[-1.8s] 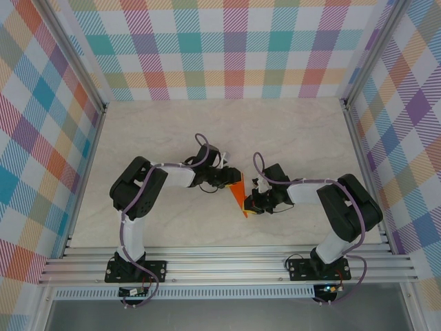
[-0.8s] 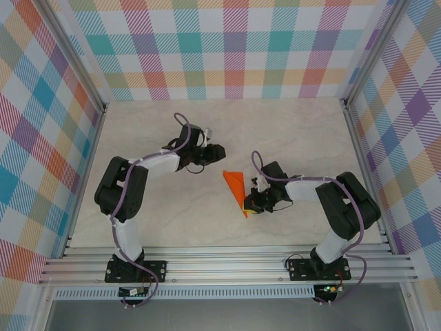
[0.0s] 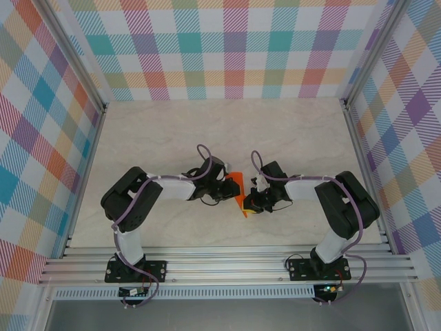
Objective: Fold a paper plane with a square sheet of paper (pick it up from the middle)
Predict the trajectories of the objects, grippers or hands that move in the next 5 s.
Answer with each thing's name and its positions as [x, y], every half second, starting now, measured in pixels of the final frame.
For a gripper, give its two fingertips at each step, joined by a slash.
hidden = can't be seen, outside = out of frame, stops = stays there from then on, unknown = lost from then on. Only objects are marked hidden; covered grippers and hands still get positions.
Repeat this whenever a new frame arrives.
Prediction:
robot's left gripper: [238, 194]/[240, 194] [236, 191]/[238, 190] [232, 184]/[234, 184] [227, 176]/[229, 175] [224, 165]/[228, 164] [236, 187]/[238, 186] [235, 189]/[237, 188] [235, 189]/[237, 188] [235, 189]/[237, 188] [235, 188]/[239, 187] [228, 185]/[239, 182]
robot's right gripper: [243, 210]/[243, 210] [243, 210]/[243, 210] [243, 211]/[243, 211] [243, 211]/[243, 211] [242, 210]/[242, 210] [242, 210]/[243, 210] [237, 201]/[238, 202] [239, 207]/[240, 208] [243, 217]/[245, 217] [253, 218]/[257, 220] [262, 200]/[273, 202]

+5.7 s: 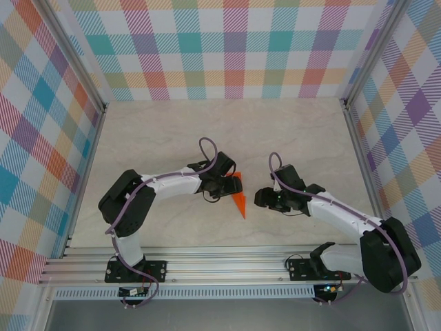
orange paper plane: [236, 190] [235, 191] [235, 192] [234, 192] [234, 192] [234, 192] [234, 191] [237, 188] [246, 178] [245, 182] [244, 181]
robot's left gripper: [226, 193]/[239, 190] [229, 192]/[242, 189] [227, 193]/[231, 193] [225, 195]/[226, 195] [225, 195]/[226, 195] [226, 193]/[228, 193] [226, 193]/[228, 193] [224, 194]/[229, 193] [204, 187]/[214, 185] [198, 189]/[208, 185] [198, 189]/[208, 185]
robot's right gripper: [256, 201]/[267, 203] [255, 203]/[266, 205] [247, 200]/[257, 203] [239, 198]/[249, 202] [234, 198]/[244, 201] [233, 199]/[242, 201] [234, 201]/[238, 202] [236, 201]/[237, 201] [247, 185]/[249, 185] [246, 190]/[250, 190] [247, 189]/[248, 189]

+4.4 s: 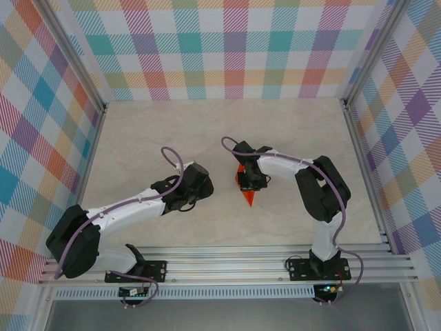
orange paper plane: [245, 182] [245, 182] [241, 178] [239, 174] stops
robot's left gripper: [198, 188]/[208, 185] [198, 189]/[208, 185] [198, 188]/[208, 185] [198, 188]/[208, 185] [195, 188]/[205, 185] [171, 184]/[192, 178] [132, 185]/[157, 174] [127, 184]/[152, 173] [122, 182]/[147, 172] [125, 179]/[149, 172] [138, 167]/[161, 165]
robot's right gripper: [247, 190]/[250, 190] [247, 190]/[249, 190] [243, 185]/[247, 185] [240, 182]/[245, 181] [235, 168]/[250, 168] [280, 153]/[308, 156] [293, 173]/[317, 174] [292, 162]/[315, 162] stops

